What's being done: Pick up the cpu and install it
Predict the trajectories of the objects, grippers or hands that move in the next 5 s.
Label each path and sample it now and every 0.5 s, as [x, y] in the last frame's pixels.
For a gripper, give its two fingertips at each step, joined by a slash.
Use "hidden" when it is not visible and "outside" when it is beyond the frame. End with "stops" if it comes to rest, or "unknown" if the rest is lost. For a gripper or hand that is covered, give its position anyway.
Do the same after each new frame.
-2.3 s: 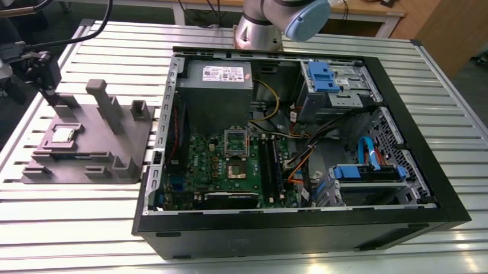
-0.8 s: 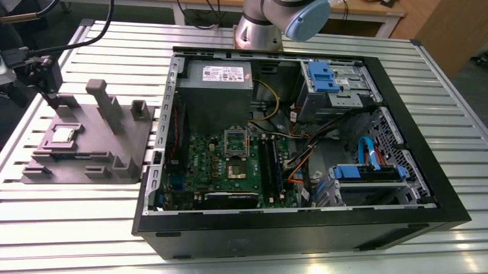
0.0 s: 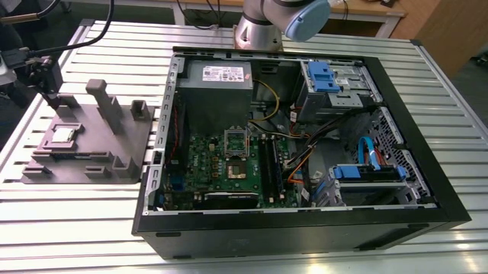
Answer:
gripper: [59, 109]/[31, 110] [59, 109]/[31, 110] [60, 111]/[32, 112] [62, 114]/[34, 115] [64, 116]/[37, 117] [65, 117]/[37, 118] [68, 119]/[37, 120] [70, 122]/[40, 123] [72, 125]/[43, 126] [74, 128]/[45, 129] [76, 130]/[47, 131]

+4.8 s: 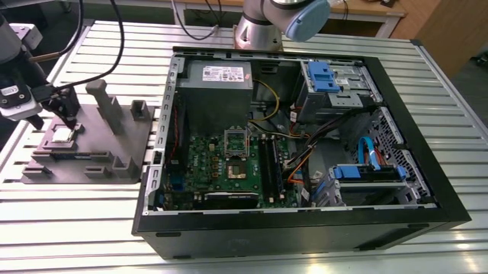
gripper: [76, 130]/[47, 130] [77, 131]/[48, 132] [78, 133]/[50, 134] [79, 134]/[51, 135] [79, 135]/[51, 136] [80, 137]/[52, 137] stops

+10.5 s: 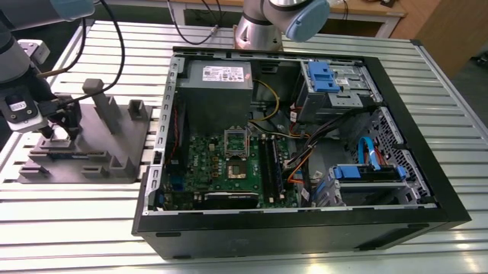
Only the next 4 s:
silver CPU chip: [59, 134] [59, 134] [59, 134] [59, 134] [59, 133] [58, 132] [57, 131] [53, 126] [50, 122]
gripper: [78, 138]/[55, 139] [78, 138]/[55, 139] [78, 138]/[55, 139] [78, 138]/[55, 139] [76, 139]/[57, 139] [75, 138]/[57, 139] [74, 136]/[55, 136] [70, 132]/[51, 132] [65, 126]/[45, 126]

